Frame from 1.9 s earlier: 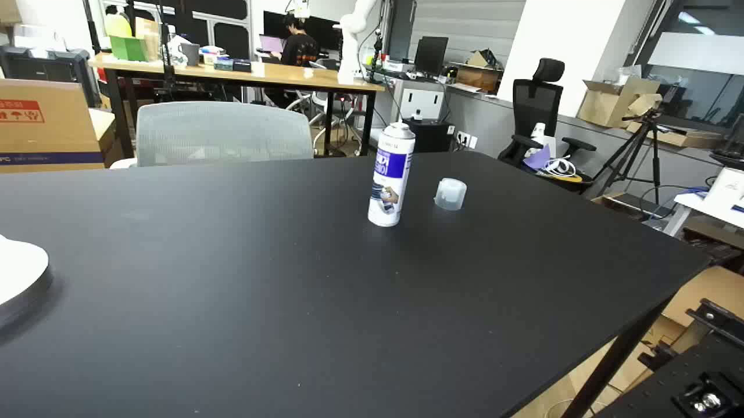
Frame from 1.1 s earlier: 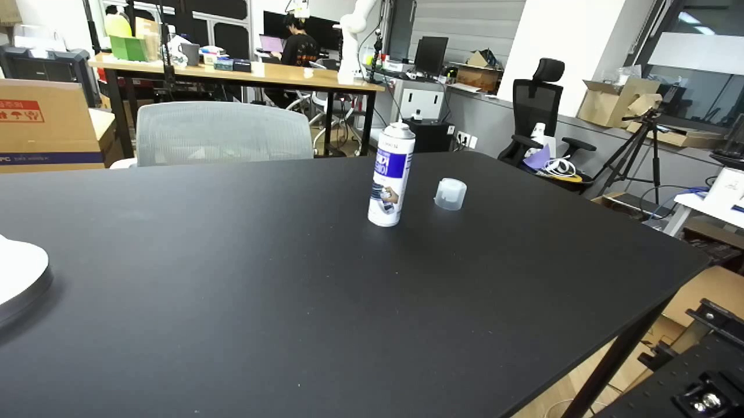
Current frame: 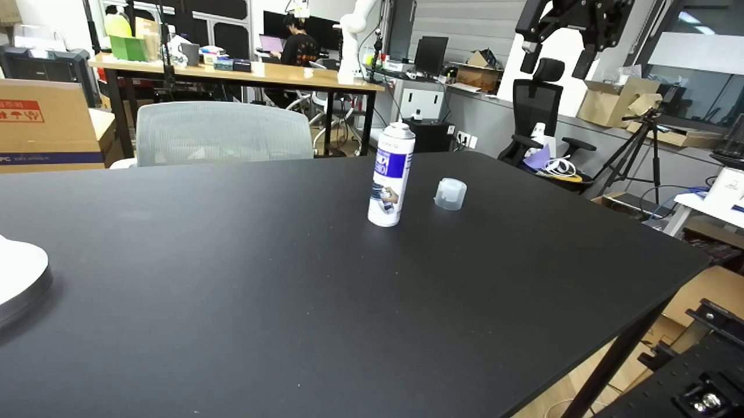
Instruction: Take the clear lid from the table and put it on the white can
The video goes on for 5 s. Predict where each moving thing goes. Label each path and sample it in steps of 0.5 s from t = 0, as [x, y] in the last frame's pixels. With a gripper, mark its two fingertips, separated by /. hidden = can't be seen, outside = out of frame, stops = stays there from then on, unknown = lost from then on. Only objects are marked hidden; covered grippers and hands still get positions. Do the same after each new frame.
clear plastic lid: [450, 194] [450, 194] [450, 194] [450, 194] [450, 194] [450, 194] [450, 194] [452, 194] [451, 189] [447, 164] [442, 123]
gripper: [576, 76]/[529, 72] [573, 84]/[525, 79] [553, 129]/[507, 124] [519, 158]/[476, 153] [498, 174]/[457, 167] [486, 179]/[446, 172] [478, 185]/[439, 178] [476, 189]/[439, 183] [468, 190]/[442, 185] [459, 156]/[433, 152] [458, 96]/[429, 92]

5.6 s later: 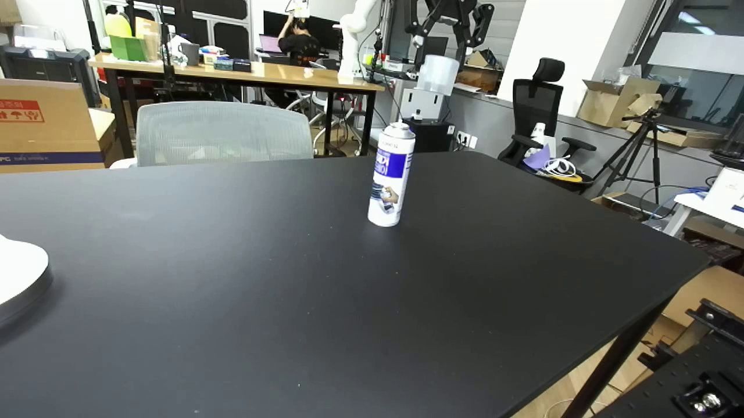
clear plastic lid: [437, 74] [435, 88] [416, 107] [406, 95] [404, 91] [403, 92] [404, 101] [406, 109] [405, 116] [401, 117] [399, 116]
gripper: [455, 73]/[422, 66] [452, 87]/[420, 81] [432, 101]/[401, 99] [420, 90]/[391, 90] [419, 76]/[390, 76] [418, 86]/[389, 86] [418, 95]/[389, 95] [422, 102]/[393, 102] [419, 107]/[391, 108] [414, 108]/[387, 109] [411, 109]/[384, 108]

